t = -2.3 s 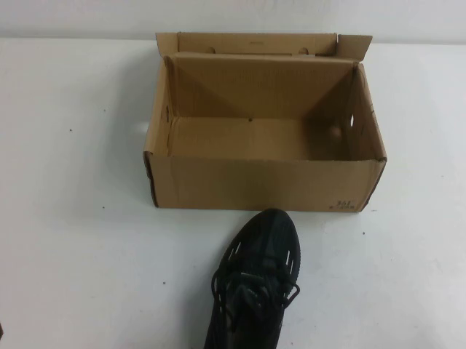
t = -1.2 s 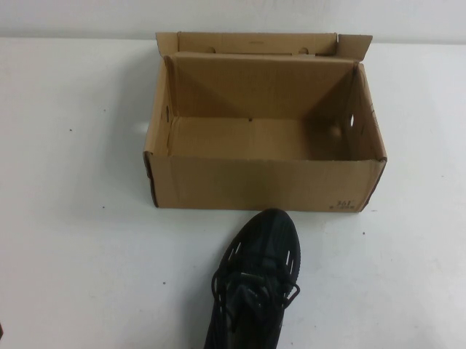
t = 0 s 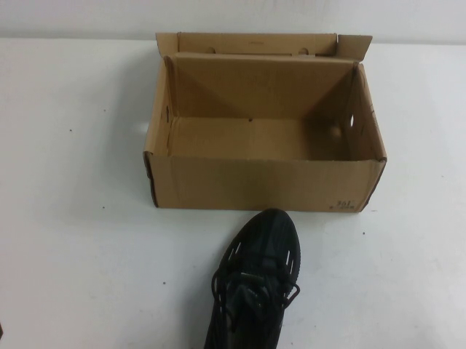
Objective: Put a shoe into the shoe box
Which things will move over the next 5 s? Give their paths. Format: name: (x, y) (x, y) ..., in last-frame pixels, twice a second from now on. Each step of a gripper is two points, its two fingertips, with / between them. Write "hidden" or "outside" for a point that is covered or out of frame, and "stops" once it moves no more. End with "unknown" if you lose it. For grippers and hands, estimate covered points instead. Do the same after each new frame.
black sneaker: (252, 285) (252, 285) (252, 285) (252, 285) (252, 285) (252, 285) (252, 285) (252, 285) (252, 285) (252, 285) (224, 285)
robot's right gripper: outside outside outside outside outside outside outside (378, 197)/(384, 193) (255, 283)/(270, 256) (242, 286)/(252, 269) (234, 263)/(234, 261)

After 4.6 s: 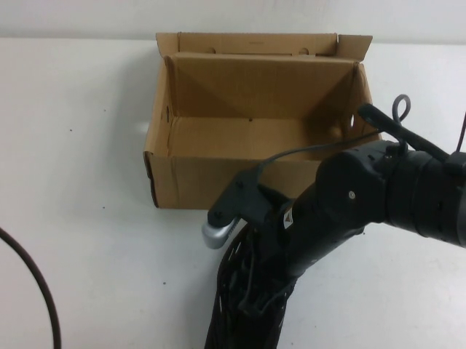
black sneaker: (252, 285) (217, 285) (148, 222) (174, 161) (195, 114) (192, 121) (189, 128) (182, 136) (146, 137) (160, 156) (154, 159)
robot's left gripper: outside outside (16, 168)/(58, 202) (64, 127)/(106, 173) (99, 91)/(139, 127) (138, 72)/(177, 104) (161, 94)/(165, 98) (161, 101)/(166, 105) (126, 111)/(129, 115) (112, 125)/(114, 131) (112, 120)/(114, 125)
robot's right gripper: (244, 284)/(248, 278) (221, 251)/(222, 250) (163, 149)/(164, 148) (180, 87)/(181, 86) (203, 49)/(204, 49) (193, 31)/(195, 30) (198, 54)/(202, 52) (200, 25)/outside (248, 57)/(271, 3) (196, 145)/(211, 93) (190, 138)/(191, 134)

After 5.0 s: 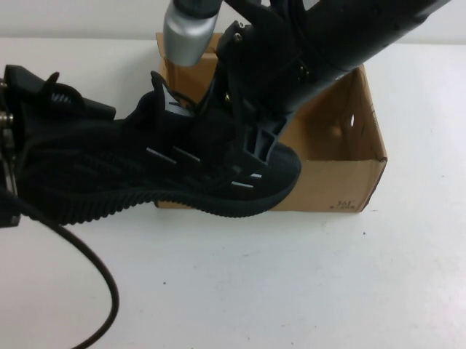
black sneaker: (154, 159) (225, 144) (272, 114) (254, 104) (249, 104) (253, 117) (256, 129) (255, 125) stops
robot's left gripper: (112, 120)/(114, 125) (87, 54)/(122, 84) (43, 93)/(45, 94) (38, 97)/(39, 97) (38, 97)/(39, 97) (38, 97)/(38, 98) (36, 120)/(36, 120) outside (11, 186)/(11, 186) (9, 178)/(9, 178) (9, 178)/(9, 178)
robot's right gripper: (190, 138)/(191, 134) (231, 133)/(232, 130) (287, 86)/(288, 84) (259, 91)/(260, 89) (254, 87)/(255, 86) (255, 91)/(261, 82) (277, 24)/(279, 23) outside outside outside outside

